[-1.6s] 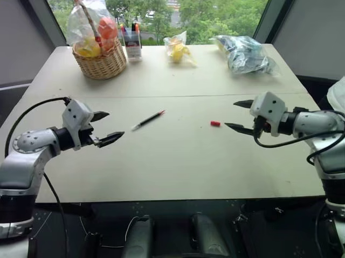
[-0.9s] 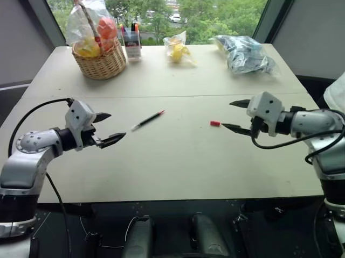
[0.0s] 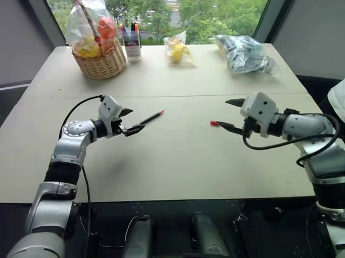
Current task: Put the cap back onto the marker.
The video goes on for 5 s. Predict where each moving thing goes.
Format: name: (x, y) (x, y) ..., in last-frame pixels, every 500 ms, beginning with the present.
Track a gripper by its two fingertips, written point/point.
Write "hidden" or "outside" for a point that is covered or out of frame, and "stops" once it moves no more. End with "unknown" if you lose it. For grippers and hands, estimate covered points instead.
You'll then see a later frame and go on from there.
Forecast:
black marker with red tip: (148, 121) (148, 121) (148, 121) (147, 122) (144, 124) (139, 127) (135, 127) (134, 126) (145, 128) (157, 129) (157, 129)
red marker cap: (215, 124) (215, 123) (214, 123) (214, 123) (214, 123) (214, 123) (214, 123) (211, 123) (204, 120) (195, 120) (192, 123)
left gripper: (133, 111)/(146, 125) (139, 114)/(148, 124) (144, 117)/(150, 124) (147, 121)/(148, 123) (144, 123)/(145, 125) (140, 125)/(142, 128) (137, 125)/(138, 128) (136, 124)/(138, 127) (146, 126)/(147, 129) (157, 128)/(158, 131) (158, 127)/(158, 131)
right gripper: (225, 102)/(216, 121) (226, 102)/(216, 122) (227, 103)/(217, 122) (227, 104)/(216, 122) (223, 109)/(214, 126) (220, 115)/(212, 129) (216, 115)/(209, 127) (213, 119)/(209, 126) (204, 118)/(203, 122) (195, 117)/(195, 122) (191, 121)/(191, 126)

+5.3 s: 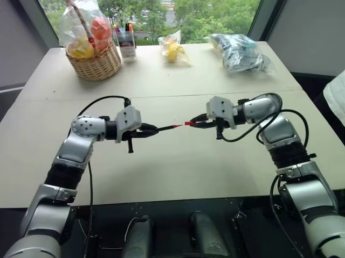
red marker cap: (190, 123) (189, 124) (187, 125) (184, 127) (182, 128) (181, 130) (182, 129) (181, 133) (180, 130) stops
right gripper: (190, 120)/(190, 125) (189, 121)/(188, 126) (187, 122)/(187, 127) (185, 124)/(185, 129) (183, 125)/(183, 131) (182, 126)/(182, 132) (183, 126)/(182, 131) (181, 130)/(182, 134) (181, 127)/(181, 132) stops

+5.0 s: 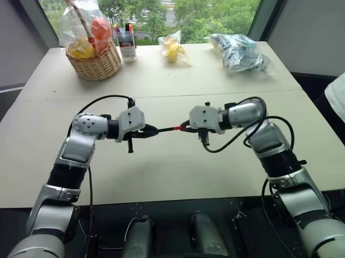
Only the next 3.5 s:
black marker with red tip: (158, 131) (159, 132) (162, 132) (164, 132) (147, 132) (123, 125) (108, 135) (103, 141)
red marker cap: (180, 128) (180, 128) (183, 128) (185, 127) (164, 122) (131, 109) (113, 120) (108, 126)
left gripper: (158, 130)/(158, 132) (159, 130)/(160, 133) (161, 130)/(162, 134) (164, 131)/(165, 134) (146, 131)/(148, 133) (122, 125)/(125, 127) (107, 136)/(111, 137) (96, 142)/(111, 142)
right gripper: (180, 125)/(180, 130) (179, 126)/(179, 131) (177, 123)/(179, 136) (175, 120)/(179, 140) (186, 117)/(186, 135) (196, 113)/(189, 130) (205, 102)/(199, 122) (208, 97)/(203, 119)

